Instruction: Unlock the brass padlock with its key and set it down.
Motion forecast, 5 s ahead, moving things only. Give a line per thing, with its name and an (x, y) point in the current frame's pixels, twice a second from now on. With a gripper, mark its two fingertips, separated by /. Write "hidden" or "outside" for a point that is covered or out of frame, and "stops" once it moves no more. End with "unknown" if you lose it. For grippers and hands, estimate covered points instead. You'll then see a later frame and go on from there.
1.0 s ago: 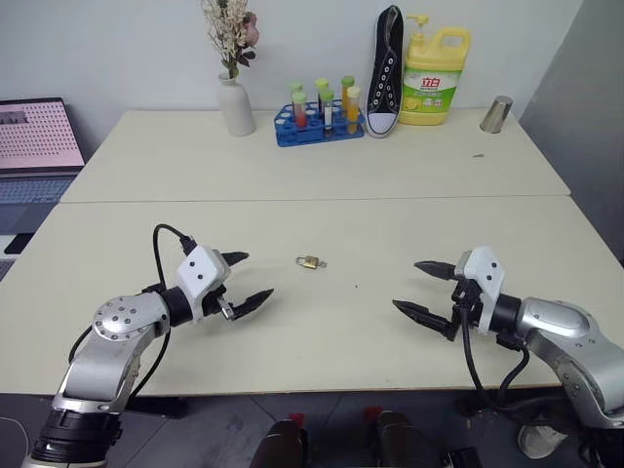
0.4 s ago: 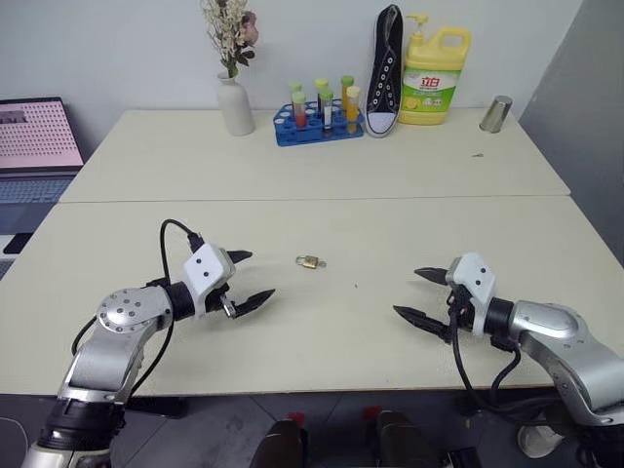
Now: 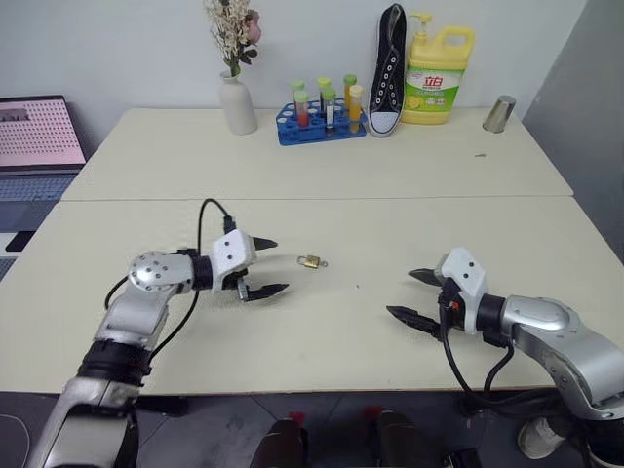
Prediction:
brass padlock: (308, 261) (308, 261) (310, 261) (312, 266) (324, 277) (325, 274) (328, 273) (332, 274) (333, 271) stops
small metal key: (322, 264) (322, 264) (324, 264) (326, 265) (339, 278) (340, 275) (343, 275) (347, 276) (348, 274) (344, 270) (345, 270)
left gripper: (278, 244)/(289, 285) (309, 241)/(314, 278) (315, 255)/(316, 275) (314, 261)/(315, 273) (328, 268)/(326, 284) (327, 264)/(325, 281) (330, 263)/(327, 279) (334, 264)/(331, 281) (337, 261)/(333, 276) stops
right gripper: (408, 273)/(386, 307) (393, 271)/(371, 307) (408, 274)/(384, 310) (411, 266)/(388, 304) (401, 271)/(381, 312) (364, 266)/(346, 300) (354, 264)/(342, 287) (345, 273)/(343, 277) (346, 272)/(344, 274) (342, 269)/(340, 270) (348, 268)/(344, 275)

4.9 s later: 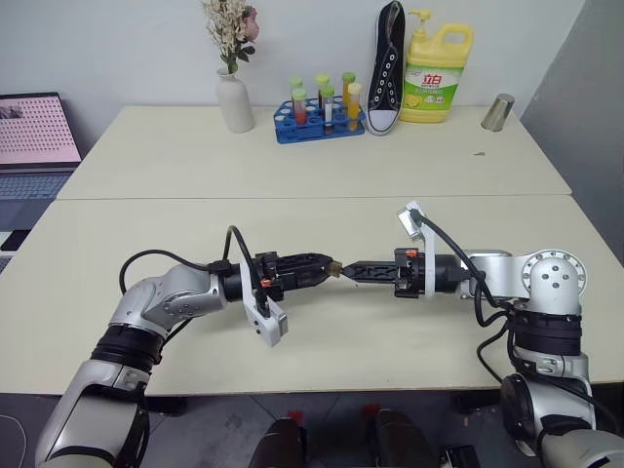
brass padlock: (331, 268) (331, 267) (337, 264) (337, 263) (337, 261) (345, 259) (343, 257) (342, 255) (343, 254) (343, 255) (343, 280)
left gripper: (333, 258)/(330, 273) (333, 257)/(331, 273) (339, 254)/(336, 270) (339, 254)/(336, 271) (338, 252)/(336, 269) (328, 240)/(334, 280) (332, 247)/(337, 251) (336, 259)/(340, 256) (340, 253)/(343, 251) (331, 258)/(334, 256) (310, 278)/(311, 310)
right gripper: (342, 270)/(340, 271) (371, 258)/(357, 290) (346, 254)/(329, 283) (337, 257)/(331, 264) (336, 255)/(331, 261) (347, 254)/(343, 261) (345, 251)/(342, 258) (346, 250)/(342, 257) (346, 250)/(342, 257) (346, 254)/(342, 261) (346, 279)/(342, 285)

